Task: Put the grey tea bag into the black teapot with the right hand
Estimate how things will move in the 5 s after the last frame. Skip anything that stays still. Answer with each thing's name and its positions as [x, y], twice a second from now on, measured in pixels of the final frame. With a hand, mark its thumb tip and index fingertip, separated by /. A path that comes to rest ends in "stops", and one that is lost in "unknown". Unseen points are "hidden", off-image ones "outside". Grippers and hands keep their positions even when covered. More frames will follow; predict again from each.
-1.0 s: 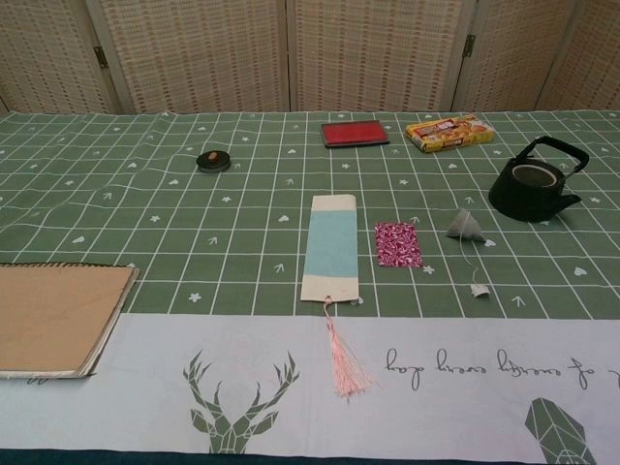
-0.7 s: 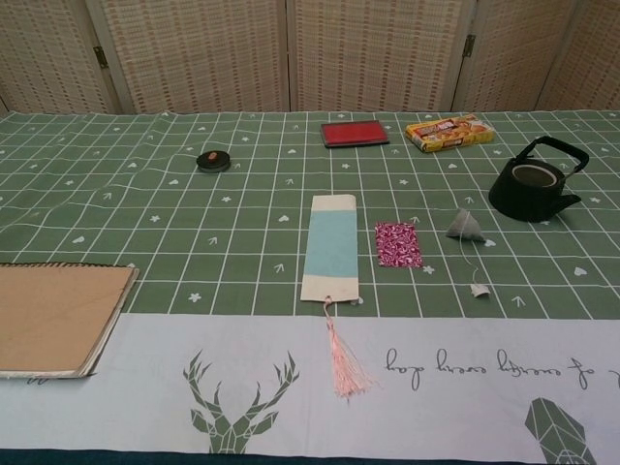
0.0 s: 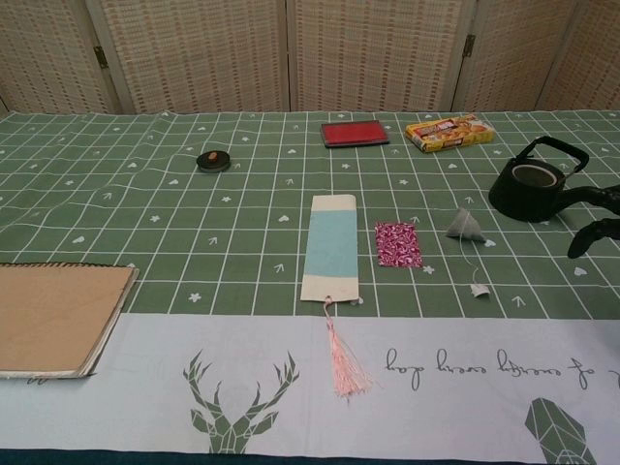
grey tea bag: [466, 227] [466, 227] [466, 227] [466, 227] [466, 227] [466, 227] [466, 227] [466, 227] [474, 236] [526, 157] [545, 157]
right robot hand: [618, 295]/[572, 256] [532, 295]/[496, 266] [506, 304]/[472, 274] [493, 306]/[461, 278] [486, 300]/[460, 281] [486, 301]/[472, 290] [485, 296]/[481, 292] [485, 267]/[481, 262] [515, 146]/[512, 140] [578, 49]/[573, 41] [606, 24]/[602, 17]

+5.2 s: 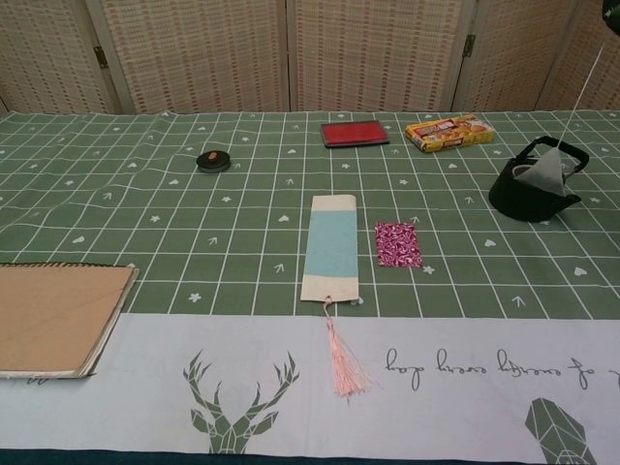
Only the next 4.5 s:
grey tea bag: [544, 174] [559, 159] [552, 153] [539, 171] [535, 179] [535, 180] hidden hidden hidden [535, 180]
right robot hand: [609, 21]/[605, 14] [609, 36]/[606, 28] [608, 48]/[606, 40] [602, 70]/[600, 62] [583, 120]/[579, 114] [528, 210]/[521, 206] [511, 250]/[505, 244] [526, 249]/[509, 234] [548, 245]/[518, 211] outside

